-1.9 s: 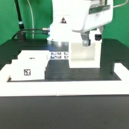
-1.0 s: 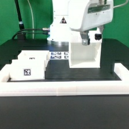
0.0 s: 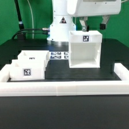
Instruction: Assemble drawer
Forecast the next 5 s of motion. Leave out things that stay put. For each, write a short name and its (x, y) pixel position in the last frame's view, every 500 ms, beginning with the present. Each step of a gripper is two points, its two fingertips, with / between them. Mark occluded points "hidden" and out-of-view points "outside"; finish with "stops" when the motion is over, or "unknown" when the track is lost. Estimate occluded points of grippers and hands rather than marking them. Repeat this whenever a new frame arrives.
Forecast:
white drawer housing: (85, 49) (85, 49) (85, 49) (85, 49) (85, 49) (85, 49) (83, 48) (84, 52) (87, 57) (90, 60) (90, 59)
gripper: (87, 31)/(101, 29) (85, 29)/(102, 28) (86, 29)/(103, 29) (86, 32)/(104, 32) (89, 36)/(107, 36) (97, 36)/(99, 36) (97, 36)/(98, 36) (97, 38)/(98, 38) (102, 42)/(103, 42) (105, 44)/(107, 44) (107, 43)/(108, 43)

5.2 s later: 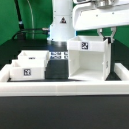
white drawer housing: (89, 58) (92, 57) (97, 57) (102, 57) (104, 58) (106, 61) (108, 63) (110, 64) stops
gripper: (107, 43)/(109, 43) (109, 42)/(110, 42) (106, 44)/(107, 43) (109, 43)/(110, 43) (111, 45)/(111, 45) (113, 48)/(114, 48) (117, 51)/(117, 51) (118, 52)/(119, 52) (114, 51)/(123, 52) (110, 46)/(122, 45) (102, 33)/(115, 29)

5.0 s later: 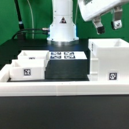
gripper: (102, 33)/(115, 29) (86, 34)/(109, 29) (75, 36)/(100, 31) (54, 41)/(77, 39) (49, 43)/(71, 41) (40, 51)/(61, 47) (33, 56)/(54, 54) (32, 57)/(53, 55) (33, 62)/(53, 61) (31, 68)/(50, 68) (32, 70)/(51, 69)

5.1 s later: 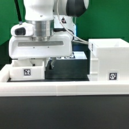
white drawer with knob: (28, 70) (27, 69) (27, 69) (32, 64) (37, 64) (42, 66) (45, 67) (49, 67) (56, 69) (64, 71) (70, 71)
gripper: (32, 70)/(50, 69) (41, 69)/(43, 69) (41, 69)/(42, 69) (46, 64)/(47, 64) (46, 64)/(47, 64) (49, 64)/(50, 64) (48, 64)/(49, 64) (48, 64)/(48, 63) (54, 65)/(54, 65) (55, 66)/(55, 66) (63, 68)/(63, 67)

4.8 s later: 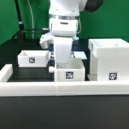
white drawer with knob: (69, 71) (71, 72) (73, 72) (73, 73) (81, 74) (81, 74) (82, 75) stops
gripper: (62, 68)/(62, 67) (63, 68)/(63, 68) (65, 70)/(65, 69) (65, 70)/(65, 69) (72, 71)/(72, 71) (72, 72)/(72, 71) (74, 72)/(74, 72) (72, 72)/(72, 72) (73, 72)/(73, 72) (72, 72)/(72, 72) (72, 72)/(72, 72)

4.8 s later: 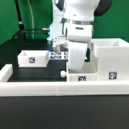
white drawer with knob: (81, 76) (82, 76) (84, 76) (85, 76) (85, 76) (85, 76) (85, 76) (85, 76) (93, 76) (102, 75) (105, 75)
gripper: (72, 72)/(72, 72) (71, 72)/(71, 72) (75, 72)/(75, 72) (75, 73)/(74, 69) (76, 65)/(75, 57) (59, 63)/(58, 55) (50, 69)/(50, 61) (56, 73)/(57, 64) (69, 75)/(69, 65) (80, 74)/(80, 65) (79, 74)/(80, 65)

